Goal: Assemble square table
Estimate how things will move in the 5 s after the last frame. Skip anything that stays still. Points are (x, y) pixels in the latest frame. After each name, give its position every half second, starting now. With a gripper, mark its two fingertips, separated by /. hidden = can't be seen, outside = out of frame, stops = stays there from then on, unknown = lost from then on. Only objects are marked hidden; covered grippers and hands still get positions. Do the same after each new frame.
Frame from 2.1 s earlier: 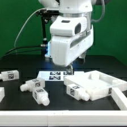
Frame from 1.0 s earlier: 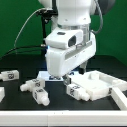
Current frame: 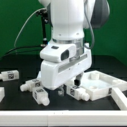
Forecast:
white table leg: (77, 92) (71, 93) (64, 94) (64, 94) (64, 94) (63, 94) (53, 77) (51, 74) (49, 71) (48, 71) (49, 76)
gripper: (63, 94)/(76, 85) (62, 97)/(74, 88) (48, 98)/(61, 89) (57, 92)/(69, 83) (56, 98)/(68, 89) (59, 95)/(65, 91) (49, 78)/(55, 75) (36, 76)/(42, 73) (44, 68)/(50, 66) (46, 71)/(52, 69) (46, 77)/(52, 75)

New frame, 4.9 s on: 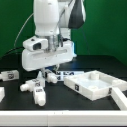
white table leg: (50, 76) (48, 78) stops
white square tabletop: (95, 85) (95, 85) (95, 85) (95, 85) (95, 85) (95, 85) (95, 85) (95, 85) (96, 84) (95, 68) (95, 66)
gripper: (46, 76)/(52, 75) (45, 76)/(55, 73) (56, 72)/(72, 68) (66, 80)/(82, 77) (68, 89)/(84, 86) (70, 91)/(86, 88) (70, 91)/(86, 88) (73, 90)/(83, 88) (77, 89)/(79, 89) (73, 69)/(75, 69) (73, 68)/(74, 68)

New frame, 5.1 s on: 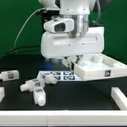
white square tabletop: (95, 67) (93, 66) (91, 80) (89, 88) (91, 93) (93, 100) (93, 101) (94, 102) stops
gripper: (72, 69)/(74, 68) (64, 67)/(66, 67) (60, 76)/(62, 76) (60, 87)/(62, 87) (60, 93)/(61, 93) (62, 101)/(64, 101) (62, 102)/(64, 102) (62, 103)/(64, 103) (54, 93)/(73, 93) (46, 94)/(69, 93) (35, 93)/(57, 91)

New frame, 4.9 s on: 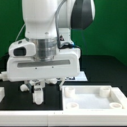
white table leg: (38, 95) (38, 95) (38, 95) (40, 91) (45, 83) (54, 79) (72, 72) (86, 74) (85, 75) (86, 76) (92, 78)
gripper: (34, 92)/(56, 91) (31, 92)/(53, 91) (22, 95)/(43, 93) (29, 96)/(44, 95) (41, 82)/(51, 81) (48, 81)/(56, 79) (70, 75)/(75, 73) (88, 76)/(90, 74) (87, 77)/(86, 75) (84, 77)/(81, 75) (95, 79)/(89, 78)

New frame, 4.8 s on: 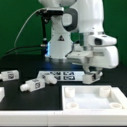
white table leg: (92, 77) (92, 78) (92, 79) (91, 80) stops
gripper: (93, 78)/(87, 77) (94, 79)/(88, 79) (97, 81)/(90, 80) (100, 81)/(86, 80) (102, 75)/(90, 73) (105, 76)/(97, 75) (109, 73)/(113, 71) (106, 74)/(116, 71) (88, 77)/(107, 75) (84, 77)/(103, 77) (84, 75)/(101, 78)

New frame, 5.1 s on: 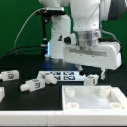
white table leg: (91, 80) (91, 80) (91, 80) (91, 80) (91, 80) (91, 80) (91, 80) (95, 71) (101, 63) (109, 63) (116, 65)
gripper: (83, 75)/(100, 78) (81, 72)/(100, 72) (81, 73)/(98, 74) (80, 76)/(98, 78) (79, 78)/(96, 81) (82, 78)/(98, 81) (86, 79)/(93, 80) (91, 66)/(99, 67) (95, 63)/(104, 64) (102, 61)/(112, 60) (111, 61)/(122, 60)

